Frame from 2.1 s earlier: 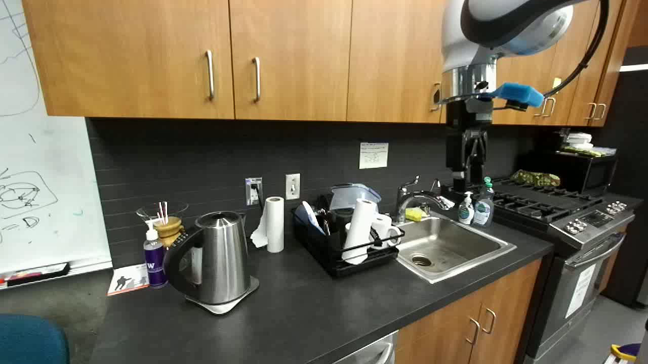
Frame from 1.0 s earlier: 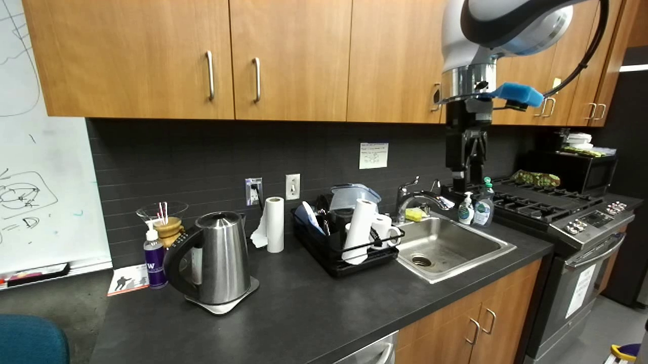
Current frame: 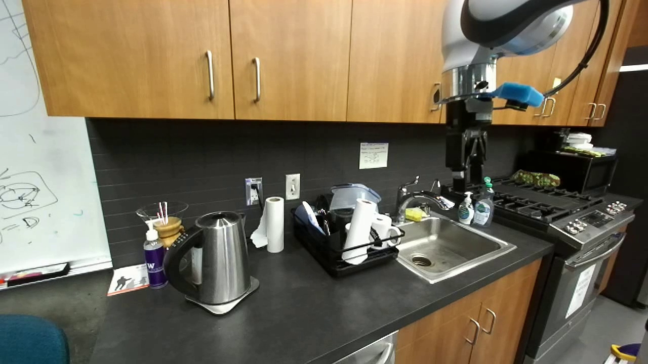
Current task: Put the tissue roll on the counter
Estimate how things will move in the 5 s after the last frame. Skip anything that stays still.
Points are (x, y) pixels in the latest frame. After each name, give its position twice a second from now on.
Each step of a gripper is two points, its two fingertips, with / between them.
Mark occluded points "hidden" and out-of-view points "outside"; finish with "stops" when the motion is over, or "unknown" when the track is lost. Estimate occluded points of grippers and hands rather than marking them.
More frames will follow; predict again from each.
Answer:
gripper: (474, 186)/(459, 193) (474, 186)/(459, 193) (465, 179)/(450, 186) (438, 168)/(422, 175) (409, 174)/(394, 183) (394, 176)/(379, 185) (393, 180)/(379, 191) (382, 192)/(369, 204) (379, 188)/(366, 203) (374, 191)/(361, 207) (372, 197)/(358, 213)

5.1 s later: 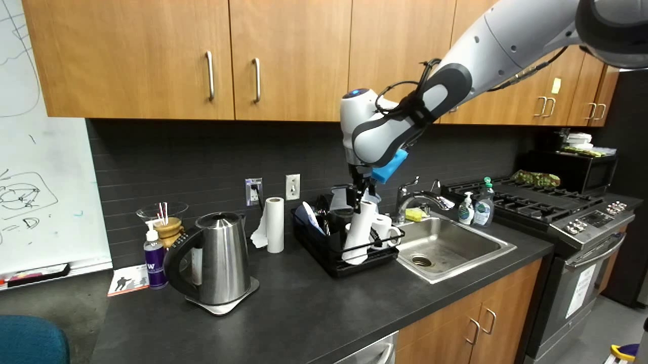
gripper: (372, 196)/(358, 212) (370, 191)/(357, 208) (369, 202)/(354, 217) (370, 202)/(354, 218) (371, 204)/(357, 220) (371, 204)/(357, 220) (371, 204)/(357, 220) (371, 195)/(358, 211) (370, 192)/(357, 207) (363, 207)/(349, 222) (362, 210)/(349, 224)

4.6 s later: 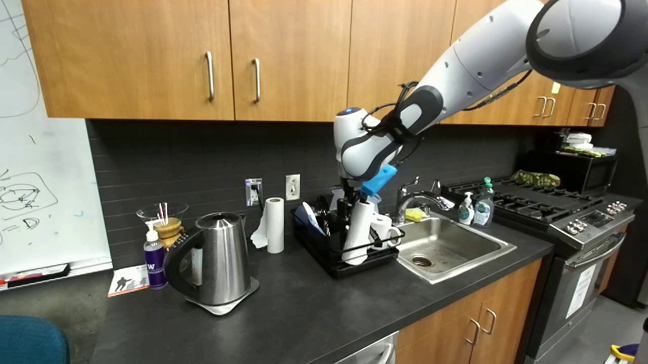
white paper towel roll: (358, 233) (357, 230) (359, 229) (368, 221) (375, 197) (364, 194) (356, 197) (348, 201) (350, 216) (355, 235) (359, 252)
gripper: (363, 209)/(348, 224) (361, 211)/(350, 223) (358, 210)/(352, 216) (361, 205)/(357, 209) (368, 186)/(364, 190) (361, 181)/(358, 184) (341, 188)/(337, 191) (342, 189)/(339, 193) (346, 188)/(344, 192) (352, 217)/(351, 221) (352, 236)/(350, 241)

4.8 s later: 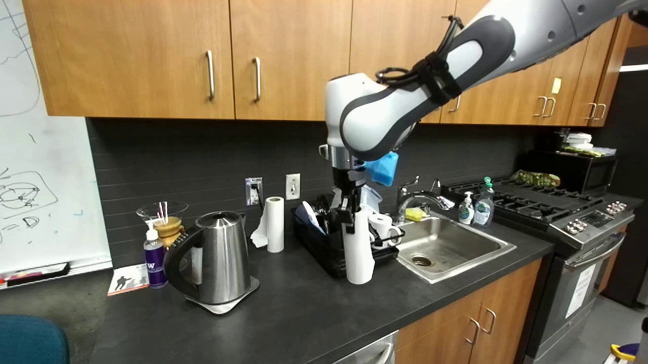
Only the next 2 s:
white paper towel roll: (357, 247) (361, 259) (361, 267) stops
gripper: (352, 228)/(351, 233) (354, 247)/(352, 251) (359, 247)/(355, 252) (362, 233)/(352, 246) (364, 214)/(351, 228)

